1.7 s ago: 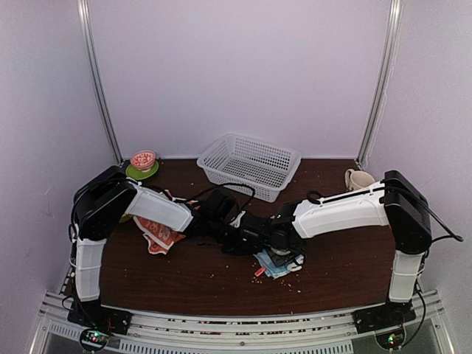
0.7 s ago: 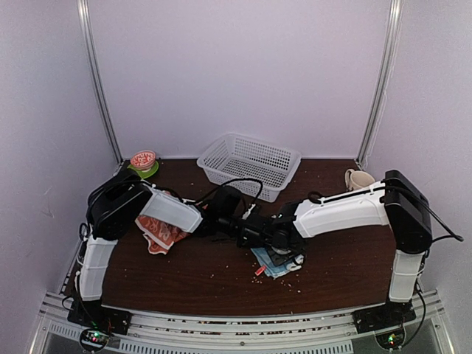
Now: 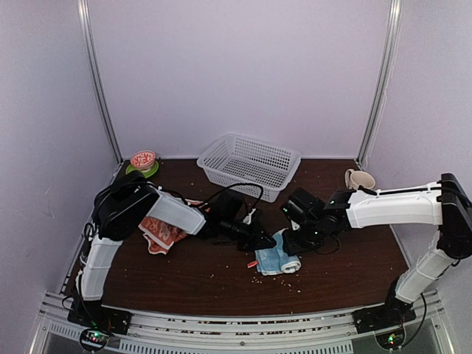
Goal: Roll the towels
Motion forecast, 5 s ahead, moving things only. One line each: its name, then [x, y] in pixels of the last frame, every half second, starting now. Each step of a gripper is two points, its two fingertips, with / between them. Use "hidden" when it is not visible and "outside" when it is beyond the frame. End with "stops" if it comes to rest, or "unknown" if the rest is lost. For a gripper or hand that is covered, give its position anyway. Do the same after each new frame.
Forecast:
robot's left gripper: [273, 246]/[275, 245] [273, 246]/[275, 244] [273, 247]/[275, 245] [272, 247]/[275, 245] [270, 248]/[273, 246] [256, 247]/[261, 245] [264, 244]/[268, 242] [266, 248]/[269, 245] stops
robot's right gripper: [284, 249]/[297, 247] [283, 244]/[295, 245] [295, 243]/[302, 245] [284, 243]/[295, 246] [275, 251]/[288, 253] [274, 251]/[287, 252] [271, 253]/[286, 253] [268, 254]/[285, 253] [274, 262]/[290, 261] [274, 253]/[290, 255] [273, 256]/[277, 257]

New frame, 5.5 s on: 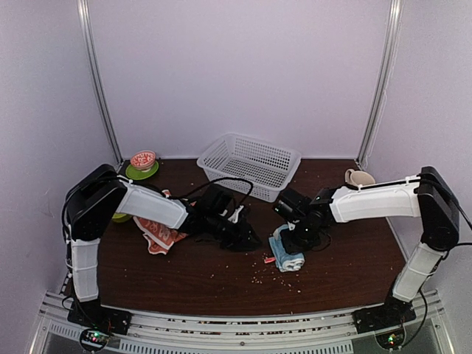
light blue towel: [286, 249] [286, 250] [287, 251] [285, 251] [282, 251] [280, 251] [277, 249] [274, 248] [273, 248] stops
robot's left gripper: [256, 248]/[261, 245] [270, 235]/[275, 231] [278, 240]/[282, 236] [278, 240]/[282, 236] [278, 240]/[282, 236] [278, 240]/[282, 236] [261, 244]/[269, 238] [258, 237]/[268, 234] [256, 243]/[275, 242] [259, 246]/[272, 246] [258, 247]/[268, 246]
robot's right gripper: [289, 250]/[293, 249] [290, 252]/[294, 250] [289, 253]/[293, 251] [279, 254]/[293, 249] [294, 244]/[309, 243] [288, 249]/[302, 252] [284, 251]/[298, 253] [280, 249]/[296, 251] [279, 249]/[297, 251] [279, 249]/[297, 251] [279, 244]/[297, 247]

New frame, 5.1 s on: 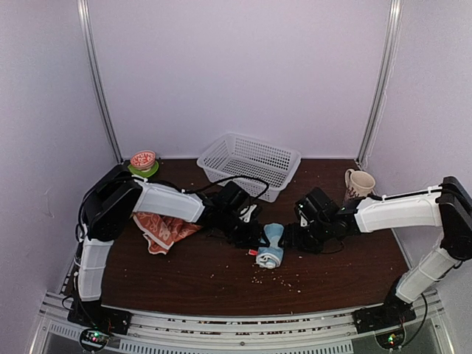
light blue towel: [271, 246] [267, 245] [266, 245] [265, 245] [265, 245] [265, 245] [271, 239] [281, 203] [279, 150] [266, 149] [276, 168]
robot's left gripper: [258, 247]/[268, 245] [252, 247]/[264, 245] [247, 242]/[258, 240] [260, 256]/[266, 255] [260, 256]/[266, 255] [260, 256]/[266, 255] [258, 251]/[264, 250] [226, 209]/[237, 206] [224, 190]/[236, 185] [214, 208]/[226, 204] [207, 207]/[220, 203]
robot's right gripper: [279, 243]/[297, 247] [269, 238]/[284, 242] [268, 238]/[283, 242] [267, 238]/[282, 243] [261, 237]/[279, 243] [258, 243]/[274, 248] [260, 247]/[264, 248] [283, 210]/[286, 212] [282, 135]/[285, 137] [266, 145]/[269, 148] [273, 169]/[276, 171]

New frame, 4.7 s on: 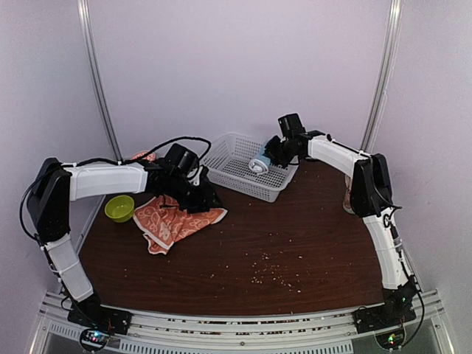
light blue towel: [263, 157] [287, 178] [298, 171] [293, 173] [291, 173] [291, 177] [293, 178] stops
white plastic basket: [249, 167] [257, 167] [262, 173] [264, 173] [263, 173] [265, 173] stops
robot's right gripper: [266, 155]/[269, 158] [288, 177]/[291, 179] [299, 166]/[302, 168] [293, 170]/[296, 172] [293, 169]/[298, 173] [292, 168]/[301, 175] [290, 163]/[304, 173] [270, 153]/[281, 162] [274, 169]/[285, 177] [284, 171]/[296, 179] [279, 141]/[291, 152]

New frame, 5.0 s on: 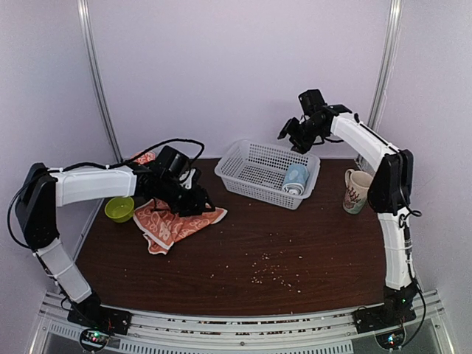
light blue towel: [296, 179] hidden [296, 179] [295, 177] [294, 174] [292, 170] stops
orange patterned towel: [174, 221] [174, 221] [174, 221] [188, 227] [212, 239] [237, 250] [240, 258] [239, 260] [239, 259] [240, 259] [228, 250]
robot's left gripper: [202, 213]/[214, 209] [149, 223]/[169, 218] [142, 242]/[159, 235] [142, 244]/[158, 235] [166, 240]/[167, 240] [213, 208]/[220, 206] [177, 252]/[195, 254] [176, 275]/[198, 275] [186, 277]/[198, 266] [195, 273]/[195, 273] [189, 171]/[190, 171]
robot's right gripper: [279, 138]/[291, 149] [264, 189]/[279, 191] [274, 219]/[286, 220] [287, 198]/[299, 201] [269, 212]/[283, 213] [294, 201]/[309, 202] [277, 240]/[291, 238] [275, 250]/[289, 248] [278, 240]/[293, 240] [283, 235]/[298, 235] [290, 231]/[303, 231]

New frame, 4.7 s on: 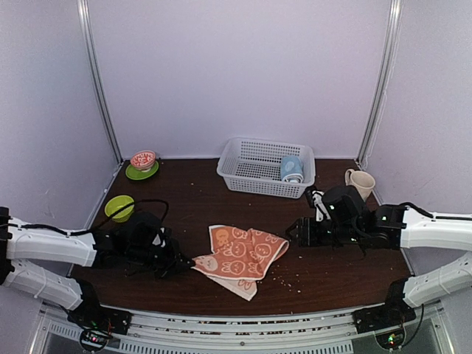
orange patterned towel: [240, 258] [219, 244] [202, 230] [196, 231] [199, 249] [200, 249] [212, 236] [250, 222] [236, 232] [251, 227] [234, 246]
robot's left gripper: [193, 264]/[194, 263] [188, 153]/[189, 152] [187, 165]/[188, 164] [165, 157]/[166, 157] [159, 198]/[160, 198] [157, 200]/[157, 200] [151, 185]/[152, 185] [171, 202]/[172, 202] [167, 182]/[167, 182] [170, 197]/[171, 197] [146, 178]/[146, 178]
robot's right gripper: [286, 232]/[301, 232] [283, 244]/[297, 243] [253, 272]/[271, 264] [258, 266]/[275, 263] [257, 263]/[273, 261] [265, 260]/[267, 260] [292, 208]/[292, 208] [330, 193]/[330, 193] [328, 203]/[328, 203] [330, 217]/[330, 217] [338, 198]/[338, 198]

